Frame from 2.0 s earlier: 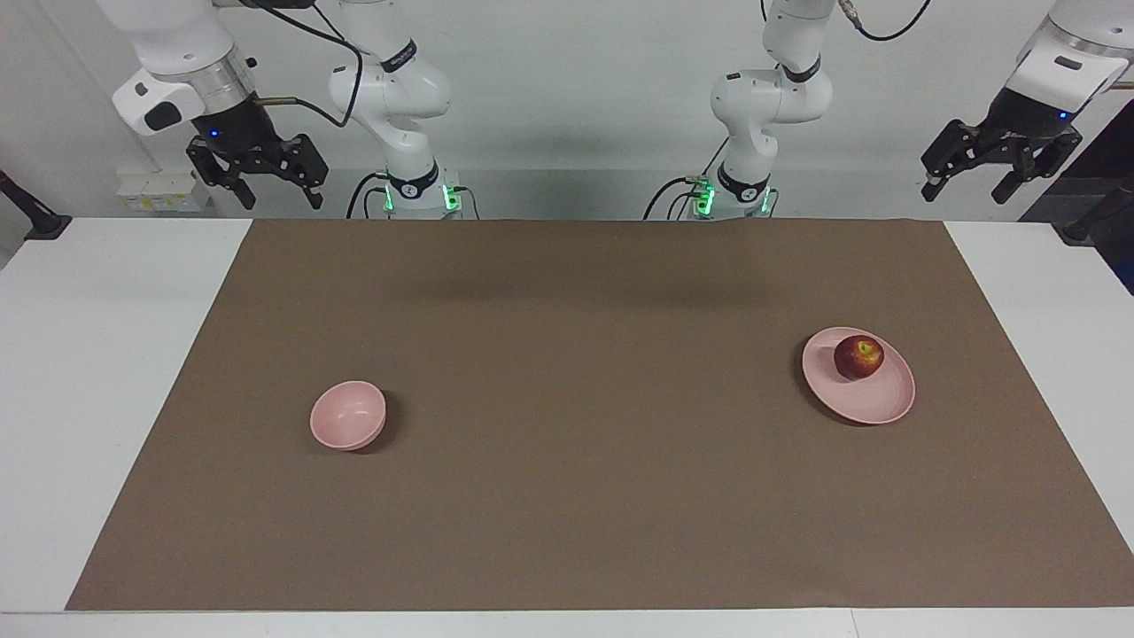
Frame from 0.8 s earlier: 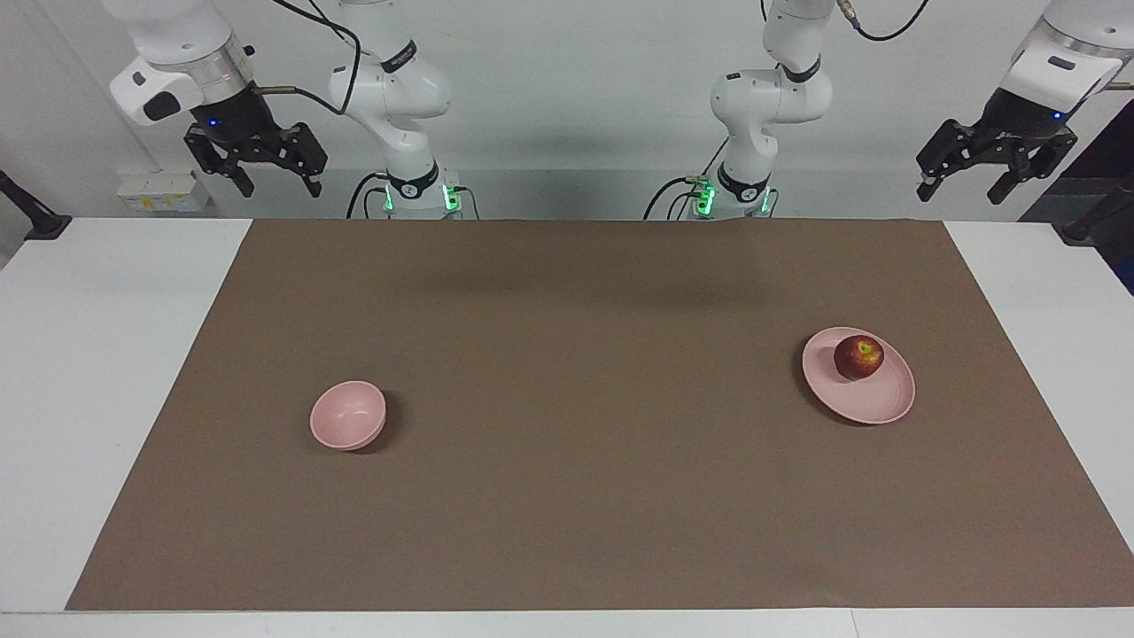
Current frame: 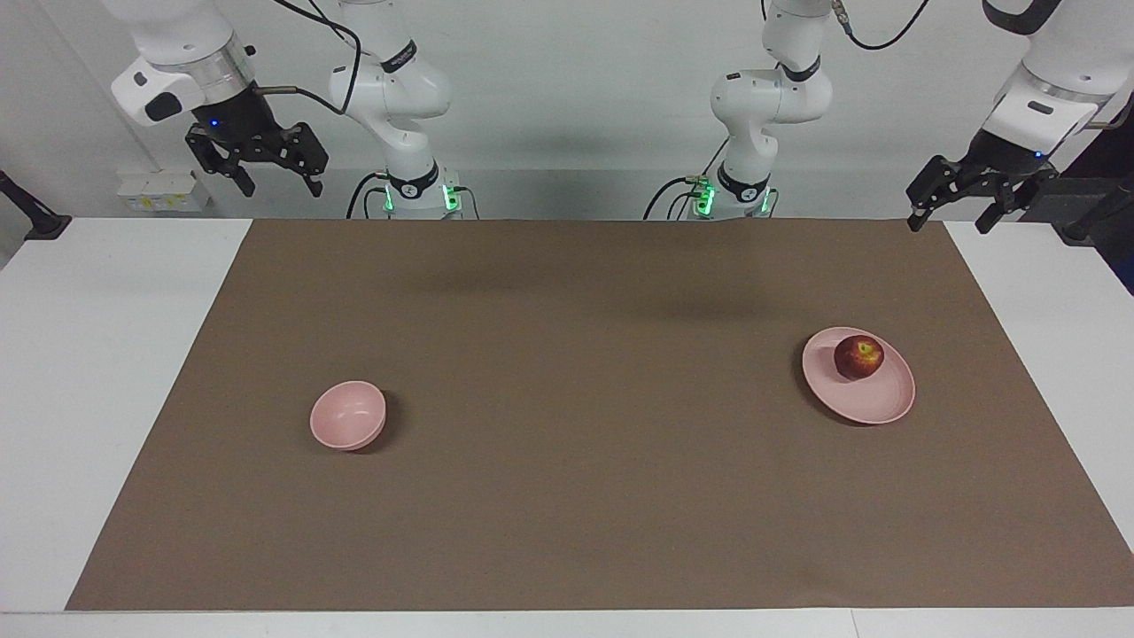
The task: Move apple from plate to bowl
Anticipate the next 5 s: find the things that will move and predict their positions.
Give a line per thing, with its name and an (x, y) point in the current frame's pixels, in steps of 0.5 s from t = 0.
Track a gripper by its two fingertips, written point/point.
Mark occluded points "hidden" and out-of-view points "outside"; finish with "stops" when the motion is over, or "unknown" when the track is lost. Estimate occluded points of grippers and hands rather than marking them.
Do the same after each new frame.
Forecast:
red apple: (859, 356) (859, 356) (859, 356) (859, 356) (859, 356) (859, 356) (841, 347) (802, 327) (754, 311) (723, 299) (687, 275)
robot's left gripper: (919, 222)/(981, 225) (889, 280)/(946, 282) (864, 322)/(917, 325) (842, 355)/(891, 357) (834, 367)/(881, 369) (837, 369)/(877, 371) (848, 355)/(891, 357) (793, 325)/(826, 334) (739, 310)/(764, 325) (711, 290)/(726, 312) (683, 262)/(693, 289)
robot's right gripper: (253, 191)/(315, 192) (274, 196)/(335, 198) (335, 215)/(386, 225) (422, 250)/(456, 275) (491, 274)/(508, 313) (553, 271)/(564, 315) (564, 266)/(574, 311) (576, 259)/(588, 303) (582, 260)/(593, 304) (603, 264)/(615, 306) (624, 275)/(634, 315)

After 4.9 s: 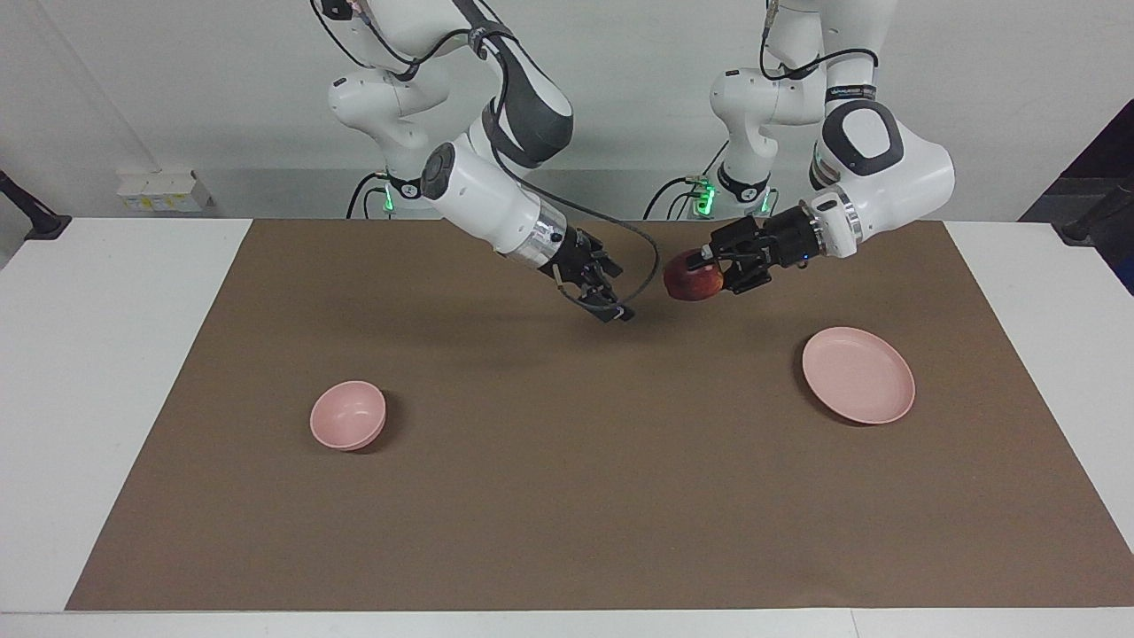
red apple: (693, 275) (663, 275) (656, 273) (654, 273) (649, 276) (638, 284) (603, 290) (522, 322) (425, 355) (345, 386) (344, 407)
robot's left gripper: (689, 265)/(700, 292) (654, 262)/(668, 289) (641, 266)/(658, 292) (641, 266)/(658, 292) (640, 258)/(661, 289) (664, 273)/(697, 301) (745, 296)/(791, 314) (816, 305)/(871, 318) (874, 244)/(939, 255) (894, 228)/(962, 240) (895, 231)/(962, 238)
robot's right gripper: (620, 276)/(630, 315) (641, 266)/(651, 306) (649, 266)/(656, 300) (649, 267)/(657, 300) (647, 268)/(654, 302) (620, 281)/(628, 314) (564, 298)/(578, 325) (478, 337)/(501, 358) (376, 366)/(412, 377) (321, 395)/(365, 401) (328, 414)/(371, 418)

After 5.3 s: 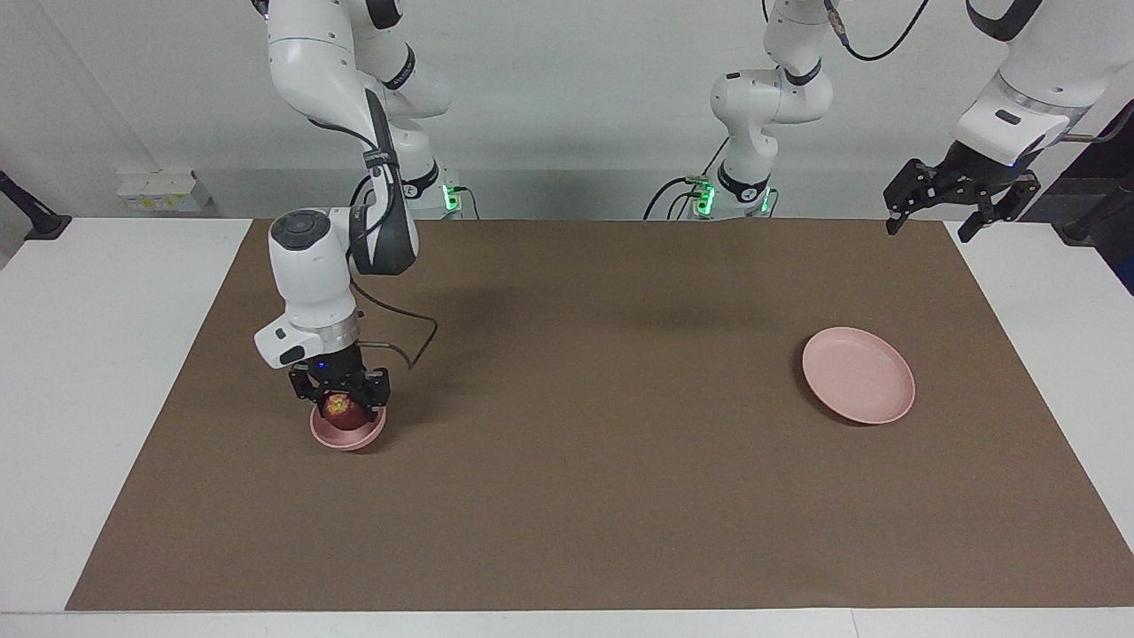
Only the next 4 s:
robot's right gripper: (324, 414)/(366, 419) (317, 413)/(369, 417) (304, 392)/(360, 397) (291, 337)/(350, 343) (276, 255)/(336, 264) (264, 237)/(323, 246) stops

